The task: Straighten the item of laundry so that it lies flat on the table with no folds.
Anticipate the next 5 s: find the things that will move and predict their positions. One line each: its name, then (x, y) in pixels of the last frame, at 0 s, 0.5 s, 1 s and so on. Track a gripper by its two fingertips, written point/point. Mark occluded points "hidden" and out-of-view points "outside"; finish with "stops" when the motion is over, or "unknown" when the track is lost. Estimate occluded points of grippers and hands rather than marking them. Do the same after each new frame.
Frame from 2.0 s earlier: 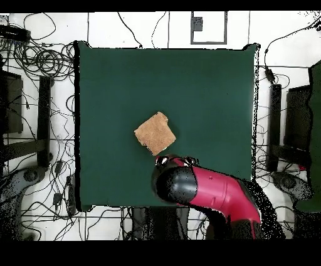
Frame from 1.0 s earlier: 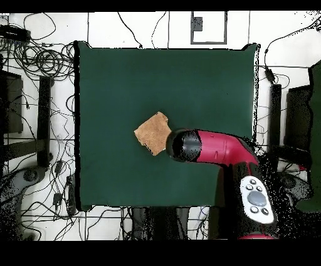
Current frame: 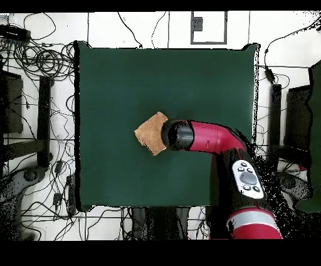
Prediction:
gripper: (172, 124)/(182, 124) (165, 114)/(175, 116) (148, 115)/(157, 116) (137, 114)/(146, 116) (134, 111)/(143, 113) (136, 109)/(146, 110) (140, 108)/(149, 109) (141, 107)/(150, 109) (145, 109)/(153, 112) (142, 112)/(150, 116) (143, 114)/(152, 118)

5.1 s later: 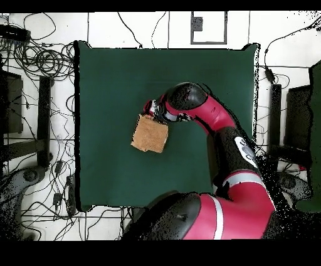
gripper: (144, 114)/(152, 118) (144, 113)/(153, 118) (147, 114)/(155, 118) (155, 114)/(155, 114) (153, 116)/(153, 116) (154, 115)/(154, 115) (155, 112)/(155, 112) (156, 112)/(163, 115) (152, 118)/(161, 123) (146, 124)/(154, 130) (133, 136)/(143, 140)

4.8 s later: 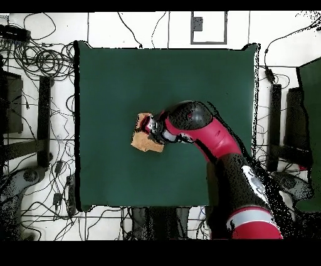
tan towel: (150, 132) (150, 132) (151, 132) (152, 132) (152, 132) (152, 131) (149, 133) (145, 140) (142, 144) stops
gripper: (138, 131)/(147, 137) (133, 137)/(143, 140) (140, 130)/(150, 131) (147, 127)/(156, 129) (148, 125)/(157, 129) (151, 127)/(151, 127) (151, 128)/(151, 128) (143, 138)/(143, 138) (137, 151)/(137, 151) (131, 153)/(131, 153) (139, 150)/(139, 150)

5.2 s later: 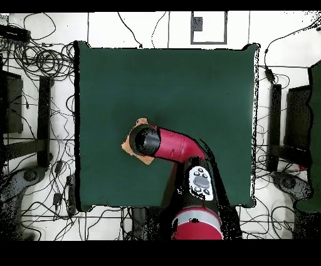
tan towel: (143, 143) (143, 143) (143, 143) (143, 143) (143, 143) (138, 144) (130, 149) (128, 150) (129, 151) (130, 153) (137, 151)
gripper: (153, 131)/(153, 131) (170, 106)/(170, 106) (184, 119)/(191, 124) (181, 125)/(185, 132) (172, 125)/(175, 132) (145, 136)/(149, 144) (135, 142)/(139, 149) (135, 148)/(135, 148) (134, 148)/(134, 148) (139, 157)/(139, 157) (148, 147)/(148, 147)

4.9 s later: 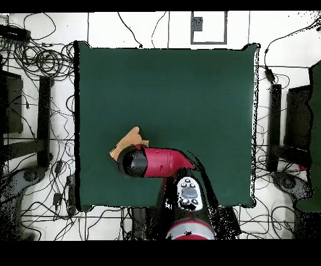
tan towel: (132, 152) (153, 145) (166, 139) (167, 138) (167, 138) (167, 138) (164, 138) (144, 147) (134, 154) (129, 155) (126, 156)
gripper: (145, 150)/(145, 150) (173, 134)/(173, 134) (186, 127)/(186, 127) (190, 123)/(190, 123) (190, 119)/(190, 119) (201, 115)/(201, 115) (182, 127)/(182, 127) (147, 141)/(151, 146) (132, 149)/(137, 156) (126, 150)/(131, 157) (121, 156)/(126, 163)

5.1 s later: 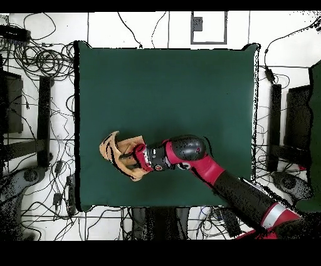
tan towel: (126, 156) (130, 155) (137, 150) (137, 150) (135, 143) (136, 147) stops
gripper: (120, 158)/(125, 165) (113, 177)/(118, 186) (106, 201)/(113, 209) (132, 188)/(142, 190) (137, 160)/(147, 160) (169, 139)/(179, 140) (172, 123)/(182, 124) (180, 122)/(188, 125) (173, 126)/(179, 131) (166, 124)/(171, 129) (150, 129)/(154, 135)

